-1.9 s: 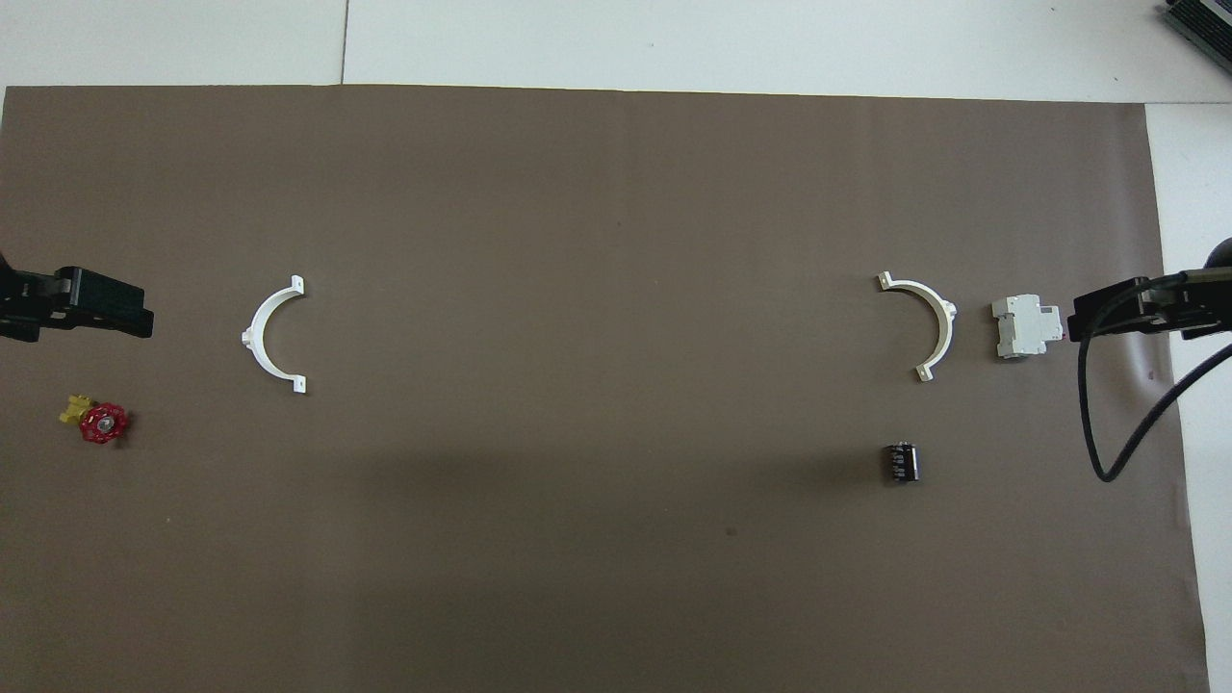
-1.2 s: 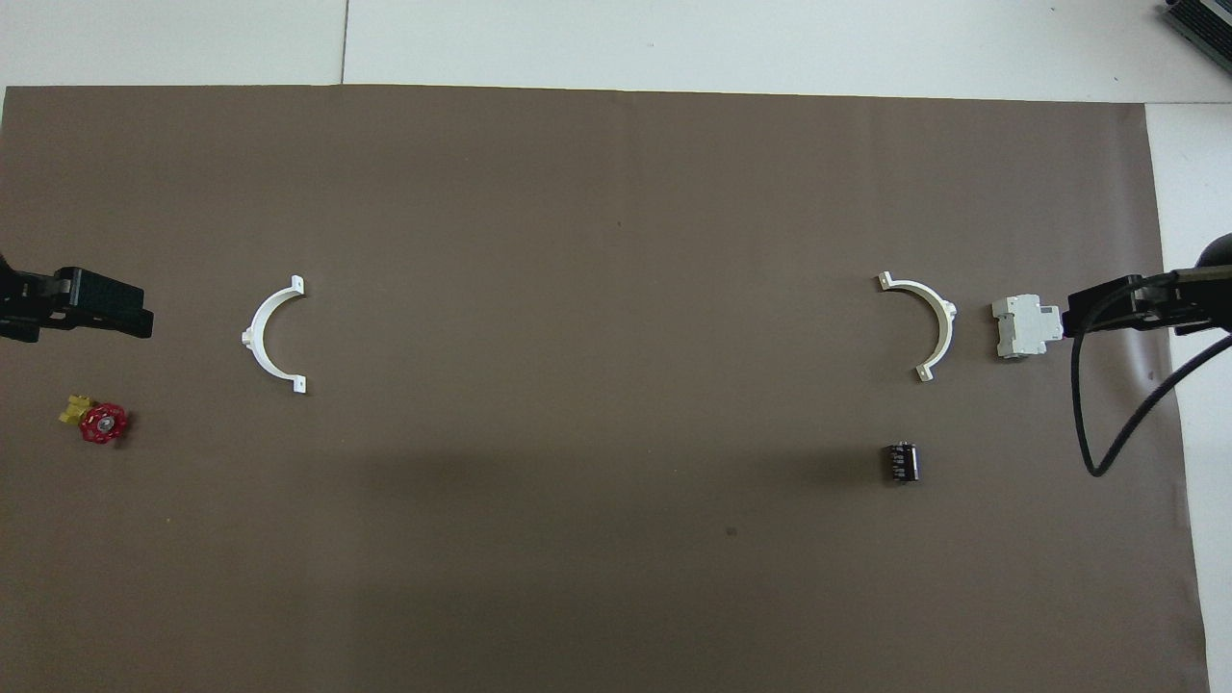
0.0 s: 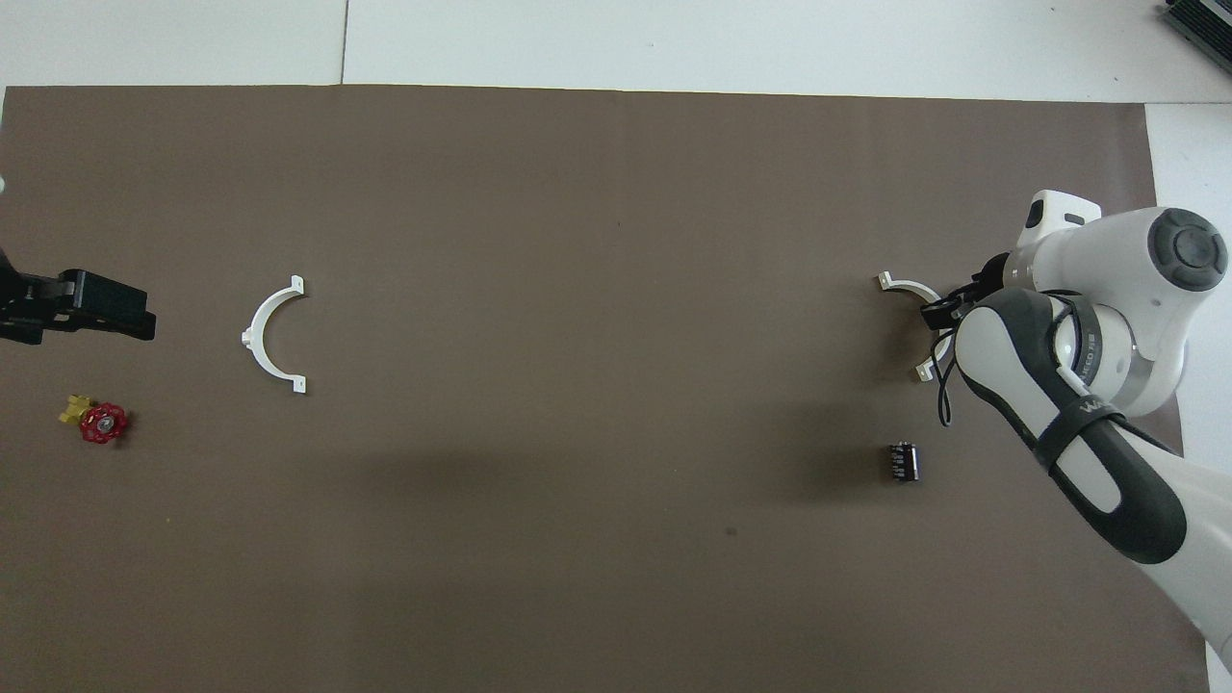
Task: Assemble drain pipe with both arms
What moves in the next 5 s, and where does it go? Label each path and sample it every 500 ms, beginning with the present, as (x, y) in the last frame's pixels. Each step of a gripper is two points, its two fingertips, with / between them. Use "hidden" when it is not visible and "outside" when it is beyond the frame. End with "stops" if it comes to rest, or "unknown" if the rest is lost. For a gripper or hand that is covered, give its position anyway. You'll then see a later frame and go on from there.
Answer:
white half-ring pipe clamp: (920, 325) (922, 320) (852, 292) (719, 321) (655, 345) (640, 356) stops
robot's left gripper: (136, 324)/(28, 329) (137, 322)/(30, 327) (146, 322)/(40, 327) (148, 325)/(43, 331) (151, 323)/(46, 329) (160, 323)/(60, 330) (194, 332)/(104, 340) (222, 319)/(143, 333) (261, 326)/(192, 342) (277, 334)/(212, 356) (280, 332)/(217, 357)
robot's right gripper: (977, 279)/(929, 308) (949, 291)/(938, 298) (902, 265)/(889, 270) (735, 307)/(721, 310) (672, 333)/(659, 336) (663, 344)/(649, 348) (713, 312)/(653, 324) (923, 288)/(844, 283) (1060, 336)/(979, 328) (1188, 332)/(1091, 331) outside/(1157, 345)

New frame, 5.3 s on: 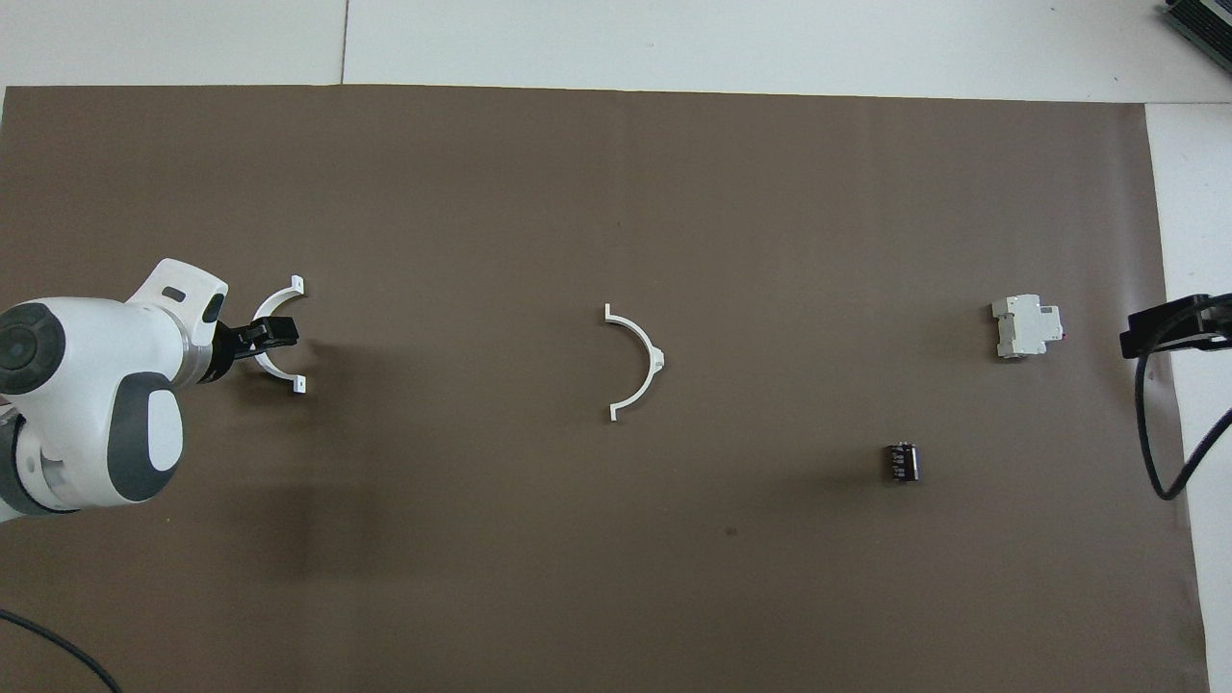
white half-ring pipe clamp: (273, 335) (277, 334) (282, 333) (347, 321) (469, 314) (541, 323) (572, 348) (576, 356) stops
robot's left gripper: (283, 330)/(220, 355) (276, 335)/(241, 348) (261, 340)/(257, 342) (335, 328)/(331, 330) (464, 333)/(460, 335) (526, 335)/(522, 337) (559, 362)/(555, 365) (559, 371)/(555, 374) stops
robot's right gripper: outside/(1134, 345) (1210, 340)/(1102, 346) stops

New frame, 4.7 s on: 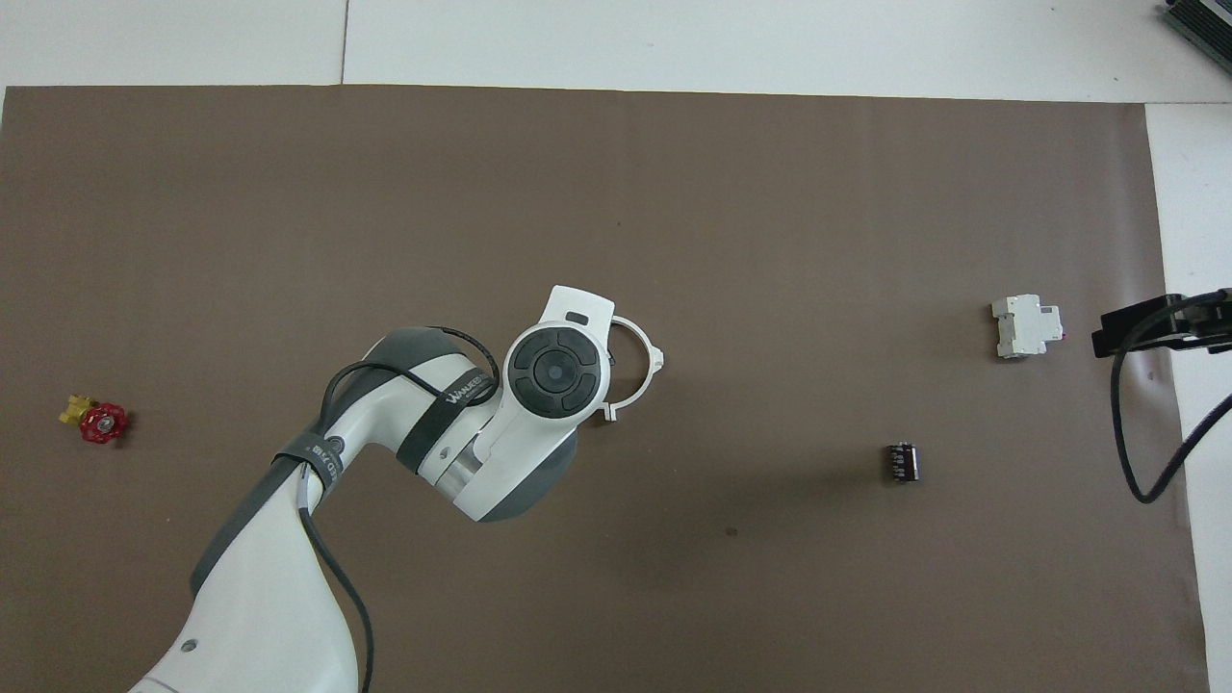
robot's left gripper: (563, 372)/(559, 374) (561, 373)/(557, 375) (563, 371)/(559, 372) (562, 369)/(558, 371) (563, 370)/(559, 371) (568, 368)/(554, 374) (591, 358)/(530, 384) (573, 350)/(510, 379) (444, 331)/(364, 353) (203, 350)/(102, 361) (136, 346)/(28, 355)

